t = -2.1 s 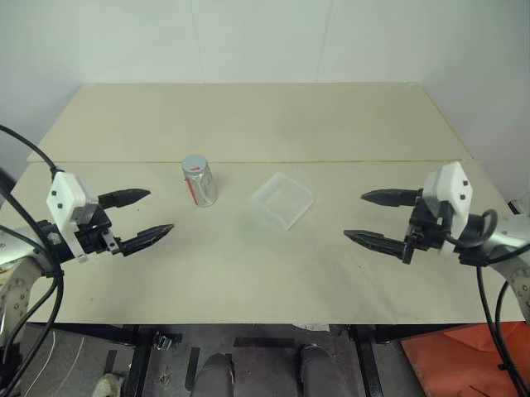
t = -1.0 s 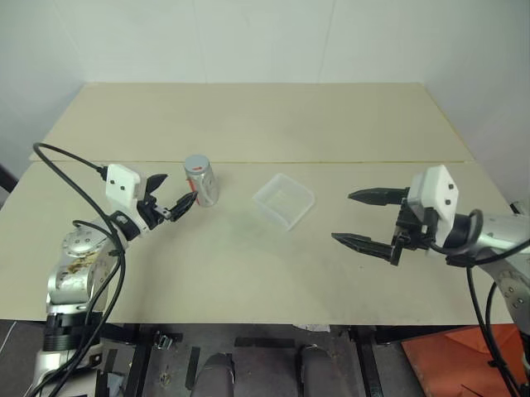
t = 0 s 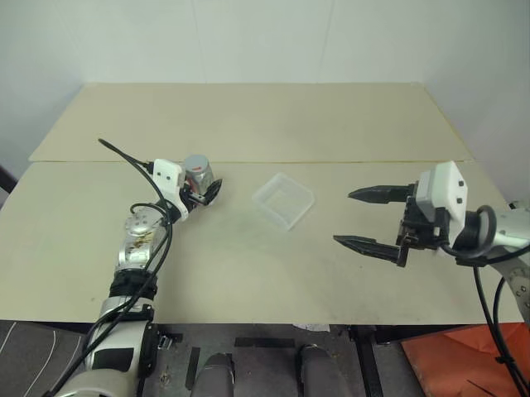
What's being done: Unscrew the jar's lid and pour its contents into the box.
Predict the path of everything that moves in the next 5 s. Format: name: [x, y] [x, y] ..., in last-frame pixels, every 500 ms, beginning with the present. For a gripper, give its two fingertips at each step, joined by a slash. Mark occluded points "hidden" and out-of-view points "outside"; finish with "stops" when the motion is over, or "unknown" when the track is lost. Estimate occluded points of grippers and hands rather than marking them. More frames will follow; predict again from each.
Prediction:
silver jar with red stripe: [200, 184] [204, 180] [222, 181] [255, 191] [255, 193] [253, 201] [245, 215] [234, 200] [247, 194] [244, 195] [233, 193]
gray lid with red mark: [195, 164] [200, 160] [218, 156] [253, 165] [254, 168] [251, 175] [243, 188] [229, 173] [245, 168] [241, 169] [228, 166]
left gripper: [189, 166]/[222, 179] [199, 164]/[221, 174] [229, 163]/[241, 179] [269, 175]/[273, 197] [270, 177]/[274, 199] [268, 184]/[271, 208] [262, 198]/[265, 224] [248, 183]/[253, 206] [262, 178]/[266, 200] [258, 178]/[263, 200] [245, 175]/[252, 197]
right gripper: [348, 195]/[333, 237] [346, 193]/[331, 235] [320, 173]/[302, 214] [269, 147]/[249, 184] [253, 147]/[235, 181] [243, 158]/[238, 187] [239, 171]/[249, 210] [267, 154]/[261, 195] [244, 146]/[225, 184] [246, 146]/[227, 180] [268, 141]/[250, 174]

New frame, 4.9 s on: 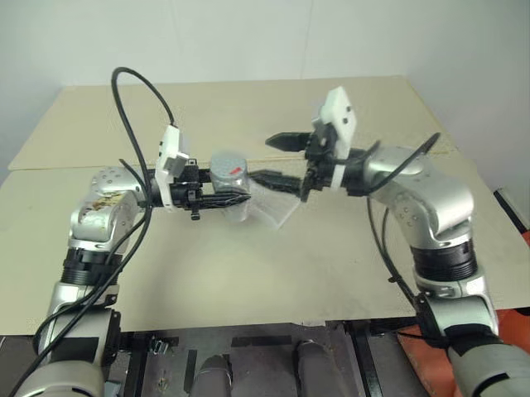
silver jar with red stripe: [232, 192] [235, 196] [253, 190] [248, 192] [239, 194] [235, 196] [241, 193] [251, 187] [245, 191] [235, 194] [234, 195]
gray lid with red mark: [228, 165] [231, 170] [250, 165] [245, 166] [236, 168] [232, 170] [238, 166] [248, 161] [242, 165] [232, 167] [231, 168]
left gripper: [244, 175]/[251, 196] [248, 178]/[254, 200] [266, 175]/[271, 196] [261, 176]/[267, 197] [251, 177]/[258, 199] [247, 179]/[254, 201] [253, 175]/[260, 196] [263, 172]/[269, 192] [257, 175]/[264, 196] [247, 177]/[254, 198] [247, 177]/[254, 199]
right gripper: [265, 142]/[247, 175] [282, 137]/[263, 170] [238, 138]/[218, 176] [236, 142]/[217, 176] [249, 143]/[232, 177] [276, 132]/[256, 163] [268, 128]/[248, 163] [240, 133]/[219, 170] [240, 141]/[220, 175] [248, 146]/[230, 181] [253, 146]/[236, 182]

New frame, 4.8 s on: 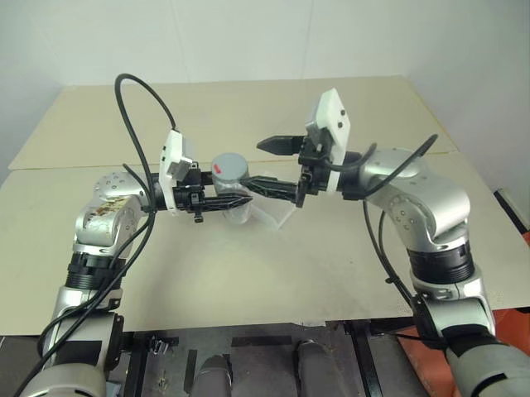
silver jar with red stripe: [233, 194] [236, 195] [237, 195] [237, 198] [234, 202] [224, 188] [224, 160] [240, 139] [266, 140] [265, 131] [227, 143]
gray lid with red mark: [229, 167] [233, 169] [233, 169] [234, 171] [255, 152] [315, 188] [339, 210] [339, 219] [345, 221] [347, 221] [341, 220]
left gripper: [246, 177]/[253, 198] [249, 178]/[256, 200] [249, 179]/[256, 201] [250, 183]/[256, 206] [246, 188]/[252, 210] [236, 175]/[243, 195] [226, 147]/[242, 164] [239, 126]/[252, 144] [273, 141]/[283, 143] [273, 139]/[282, 124] [224, 140]/[242, 132]
right gripper: [256, 146]/[238, 181] [248, 146]/[233, 184] [232, 147]/[214, 183] [228, 151]/[213, 180] [247, 135]/[233, 157] [313, 174]/[295, 188] [346, 189]/[323, 203] [349, 185]/[325, 204] [345, 171]/[320, 193] stops

